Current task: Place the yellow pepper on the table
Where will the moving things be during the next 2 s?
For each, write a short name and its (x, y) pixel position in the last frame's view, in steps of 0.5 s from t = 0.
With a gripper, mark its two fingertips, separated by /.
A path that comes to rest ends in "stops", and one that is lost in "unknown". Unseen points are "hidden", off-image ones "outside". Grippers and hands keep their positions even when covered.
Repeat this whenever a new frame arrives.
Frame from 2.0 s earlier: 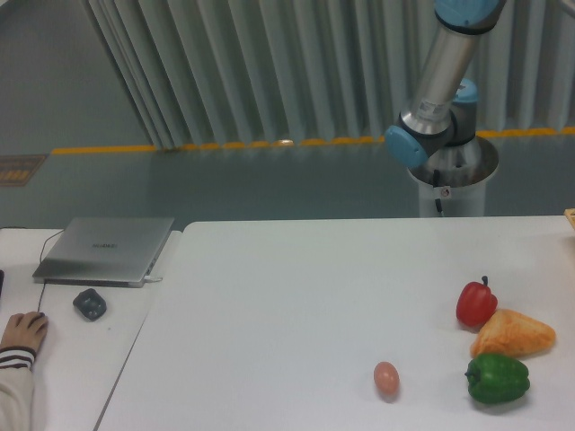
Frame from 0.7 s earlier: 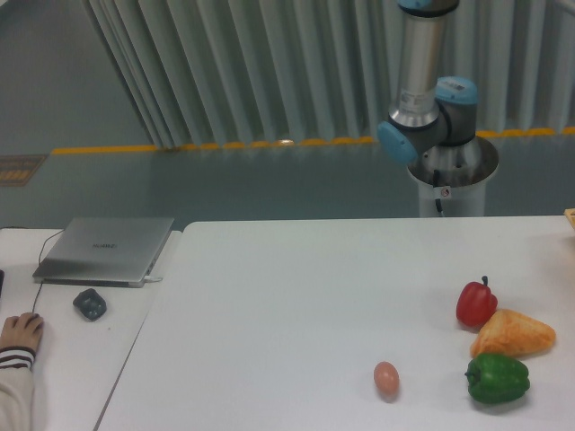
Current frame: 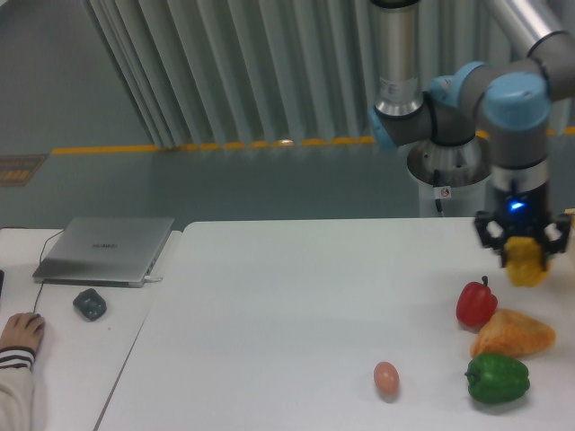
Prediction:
yellow bell pepper: (525, 261) (472, 288) (445, 308) (439, 323) (435, 333)
gripper: (527, 269)/(499, 266) (460, 303)/(435, 297) (468, 301)/(422, 289) (469, 293)/(428, 273) (536, 279)/(507, 249)

